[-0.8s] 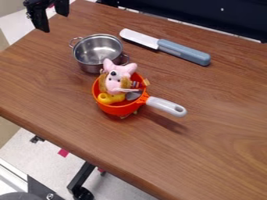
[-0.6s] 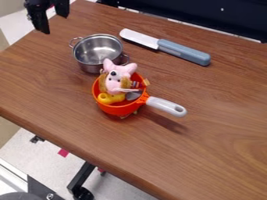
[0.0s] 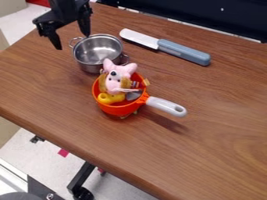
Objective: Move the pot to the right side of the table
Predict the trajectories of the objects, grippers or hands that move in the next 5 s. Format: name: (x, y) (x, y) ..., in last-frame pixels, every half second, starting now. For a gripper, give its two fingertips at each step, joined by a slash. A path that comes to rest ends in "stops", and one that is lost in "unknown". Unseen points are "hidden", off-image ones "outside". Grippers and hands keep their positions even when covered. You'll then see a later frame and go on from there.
small steel pot: (98, 53) (98, 53) (98, 53) (99, 52) (103, 46) (110, 37) (137, 27) (171, 43) (200, 69) (210, 80) (208, 83)
black robot gripper: (60, 49)/(87, 36) (60, 52)/(88, 42) (64, 64)/(89, 55) (73, 65)/(88, 59) (80, 56)/(86, 52) (87, 46)/(93, 41) (111, 37)/(117, 33) (142, 54)/(149, 49) (170, 80)/(177, 76) (180, 91)/(187, 87) (181, 94)/(188, 90)

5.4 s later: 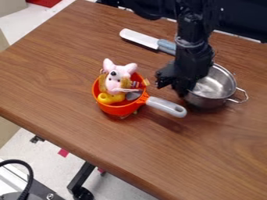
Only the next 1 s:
black robot gripper: (182, 96)/(189, 92) (166, 97)/(189, 87) (157, 74)/(186, 59)

